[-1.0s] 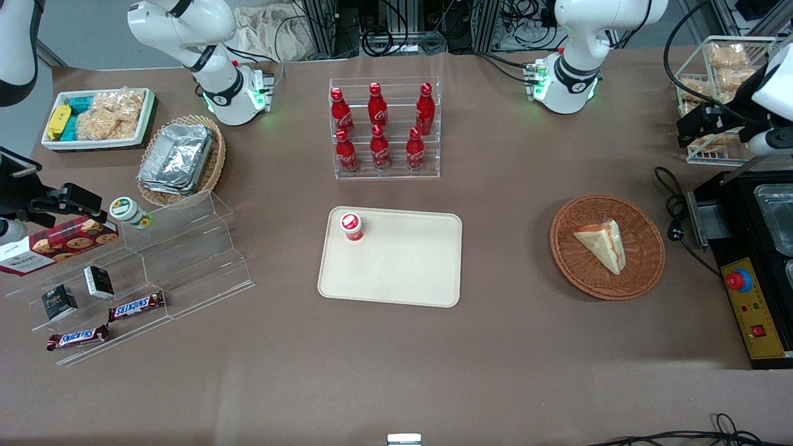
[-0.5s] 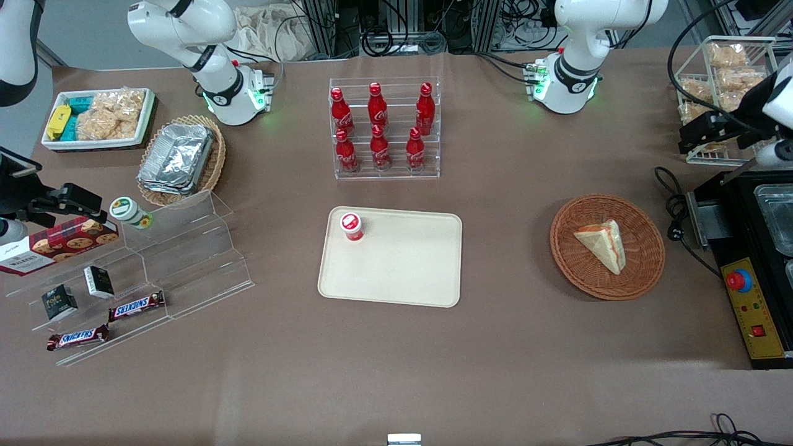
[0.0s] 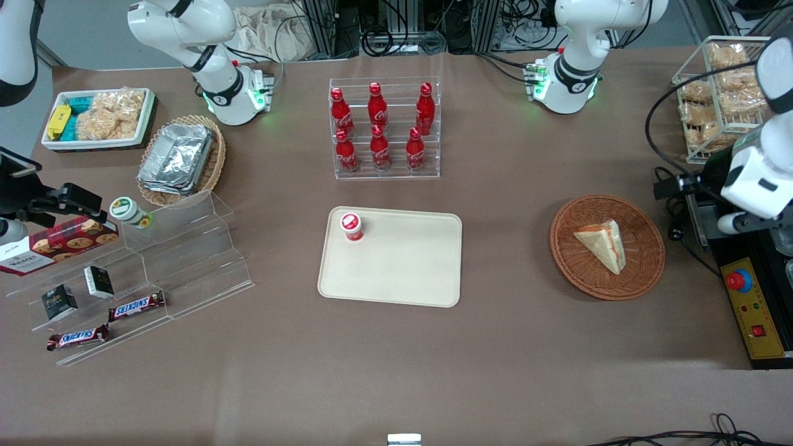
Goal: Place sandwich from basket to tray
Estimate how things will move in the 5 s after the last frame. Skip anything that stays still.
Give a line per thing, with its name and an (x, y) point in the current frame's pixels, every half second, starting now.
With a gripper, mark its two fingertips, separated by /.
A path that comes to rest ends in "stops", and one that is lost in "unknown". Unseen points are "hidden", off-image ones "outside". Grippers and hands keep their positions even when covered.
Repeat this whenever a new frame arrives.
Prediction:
triangular sandwich: (602, 244) (602, 244) (602, 244) (602, 244) (608, 246) (592, 229) (550, 225) (502, 239) (453, 253) (436, 258) (436, 258)
gripper: (658, 201)/(703, 192) (626, 239)/(657, 220) (609, 253)/(634, 233) (602, 257)/(624, 237) (611, 256)/(618, 248) (608, 235)/(619, 227) (519, 216)/(535, 212) (448, 240)/(463, 239) (436, 261)/(450, 261) (426, 261)/(447, 261) (450, 283)/(486, 268)

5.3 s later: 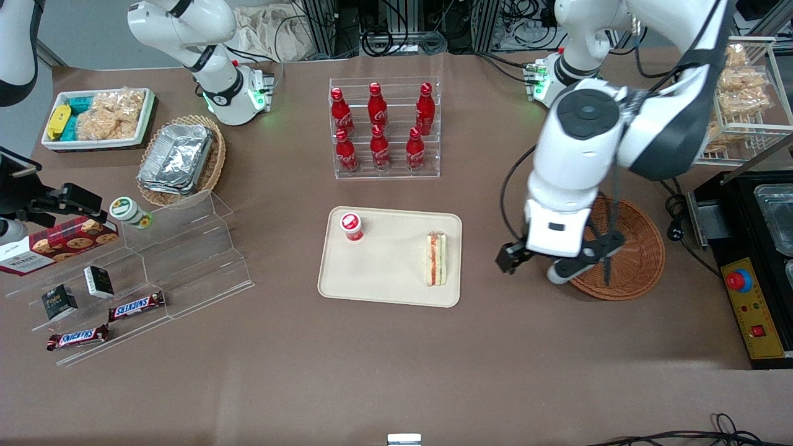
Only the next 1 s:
gripper: (516, 278)/(553, 256) (599, 251)/(642, 236) (669, 198)/(720, 189)

